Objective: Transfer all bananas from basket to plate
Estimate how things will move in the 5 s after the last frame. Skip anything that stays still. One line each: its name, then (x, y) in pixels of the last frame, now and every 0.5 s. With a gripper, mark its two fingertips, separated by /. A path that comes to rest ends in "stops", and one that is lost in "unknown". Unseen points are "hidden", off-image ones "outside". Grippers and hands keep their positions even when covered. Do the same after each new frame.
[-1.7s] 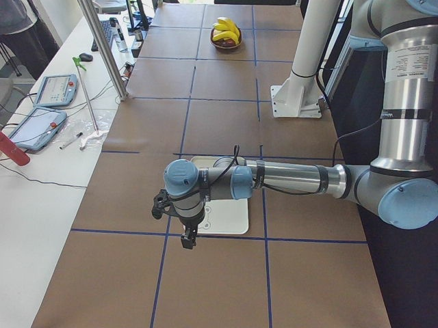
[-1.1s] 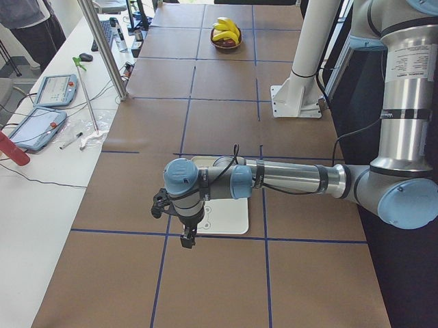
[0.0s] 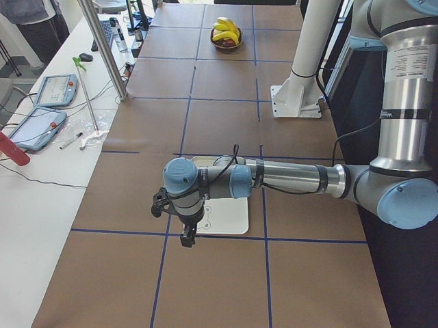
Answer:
yellow banana: (229, 24) (229, 24) (229, 24) (229, 24) (229, 22) (229, 18) (225, 21) (217, 33) (213, 44) (214, 53) (214, 63)
robot's left gripper: (192, 242)/(200, 217) (192, 242)/(200, 217) (192, 241)/(200, 217) (192, 241)/(200, 216) (192, 241)/(200, 216) (192, 241)/(200, 216) (190, 236)/(198, 212) (173, 224)/(186, 202) (169, 186)/(179, 166) (177, 137)/(184, 119) (188, 101)/(190, 83)
robot's right gripper: (217, 5)/outside (220, 15)/(227, 11) (223, 25)/(231, 20) (225, 27)/(233, 23) (227, 27)/(233, 24) (230, 22)/(234, 20) (224, 22)/(227, 20) (215, 33)/(217, 32) (216, 49)/(216, 49) (215, 67)/(215, 68) (215, 71)/(215, 72)

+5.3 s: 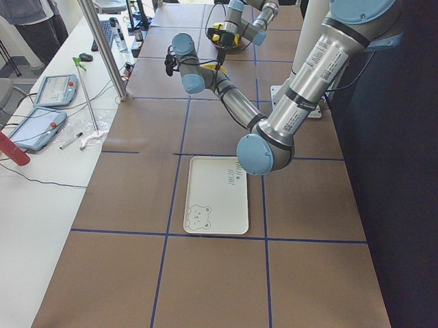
yellow banana: (215, 69) (214, 70) (213, 71) (212, 71) (212, 74) (205, 95) (199, 116) (198, 143) (209, 180) (215, 206) (212, 211)
robot's left gripper: (195, 89)/(195, 71) (203, 80)/(201, 64) (208, 80)/(204, 64) (207, 76)/(206, 69) (207, 75)/(206, 69) (206, 76)/(204, 70) (188, 100)/(186, 94) (188, 148)/(186, 142) (203, 193)/(201, 186) (206, 214)/(204, 208) (199, 222)/(196, 214)
robot's right gripper: (216, 71)/(216, 73) (218, 72)/(219, 74) (219, 72)/(219, 74) (219, 72)/(219, 74) (218, 71)/(218, 74) (216, 66)/(217, 70) (211, 61)/(214, 64) (203, 57)/(207, 55) (198, 45)/(200, 39) (196, 38)/(198, 32) (196, 37)/(198, 31)

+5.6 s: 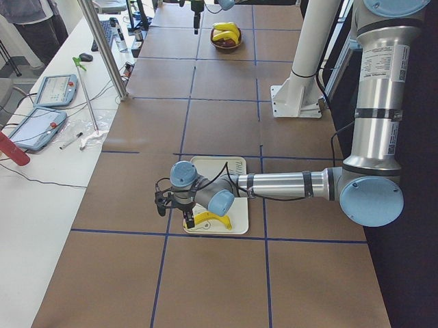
yellow banana: (227, 36) (227, 36) (227, 36) (227, 36) (227, 36) (226, 34) (224, 31) (223, 28) (213, 37) (203, 45) (203, 54)
robot's left gripper: (190, 225)/(185, 205) (187, 210)/(187, 190) (185, 204)/(186, 184) (185, 203)/(186, 182) (184, 203)/(185, 182) (184, 202)/(185, 182) (184, 202)/(185, 181) (183, 201)/(185, 180) (178, 188)/(180, 168) (174, 152)/(177, 133) (183, 114)/(181, 97)
robot's right gripper: (196, 35)/(198, 30) (207, 27)/(207, 20) (219, 23)/(222, 16) (224, 32)/(228, 25) (227, 37)/(230, 30) (228, 39)/(230, 34) (228, 38)/(230, 35) (226, 30)/(227, 27) (213, 35)/(214, 33) (206, 48)/(206, 47) (205, 62)/(206, 63)

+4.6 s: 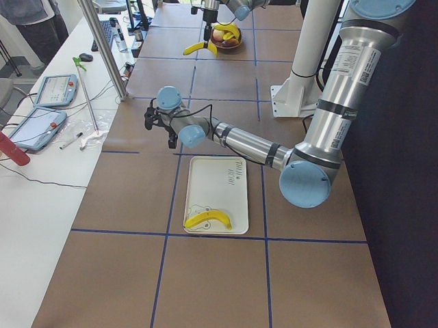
yellow banana: (201, 46) (204, 56) (207, 65) (208, 71) (207, 72) (207, 72) (207, 72) (206, 84) (202, 122) (199, 159) (202, 179)
robot's left gripper: (175, 143)/(177, 124) (185, 107)/(182, 90) (192, 86)/(185, 69) (202, 80)/(194, 65) (205, 78)/(199, 64) (204, 77)/(200, 69) (203, 76)/(201, 70) (198, 82)/(195, 76) (182, 112)/(179, 107) (192, 166)/(189, 161) (202, 197)/(199, 192)
robot's right gripper: (205, 50)/(206, 49) (207, 65)/(207, 66) (212, 72)/(212, 73) (213, 72)/(213, 73) (214, 73)/(214, 74) (214, 72)/(214, 73) (214, 71)/(215, 73) (211, 66)/(212, 68) (203, 65)/(206, 63) (197, 58)/(200, 53) (196, 49)/(199, 43)

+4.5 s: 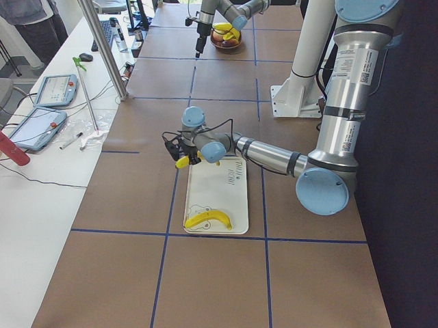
yellow banana: (198, 158) (202, 177) (206, 197) (207, 206) stops
robot's left gripper: (190, 162)/(187, 157) (202, 196)/(199, 190) (199, 211)/(195, 204) (197, 213)/(190, 196) (187, 188)/(180, 170) (184, 167)/(180, 149) (184, 164)/(180, 145) stops
robot's right gripper: (197, 59)/(201, 55) (196, 49)/(199, 43) (196, 48)/(198, 42) (196, 47)/(198, 41) (196, 43)/(198, 37) (209, 33)/(209, 25) (221, 22)/(222, 14) (223, 22)/(226, 15) (224, 25)/(228, 18) (229, 29)/(233, 22) (231, 31)/(234, 24)

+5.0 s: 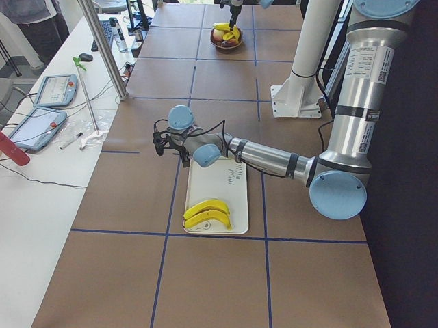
yellow banana: (227, 29) (227, 29) (227, 29) (228, 28) (225, 27) (217, 30) (211, 48) hidden hidden hidden (211, 77)
robot's left gripper: (185, 164)/(181, 145) (185, 165)/(182, 146) (185, 165)/(182, 147) (185, 165)/(182, 147) (185, 164)/(181, 146) (183, 156)/(181, 138) (183, 135)/(182, 117) (186, 106)/(182, 88) (192, 85)/(187, 68) (197, 80)/(192, 64) (203, 82)/(198, 66)
robot's right gripper: (231, 31)/(234, 25) (232, 32)/(234, 27) (232, 32)/(234, 28) (232, 32)/(234, 28) (232, 26)/(233, 22) (219, 34)/(220, 30) (213, 52)/(214, 49) (213, 67)/(213, 67) (212, 77)/(213, 77) stops

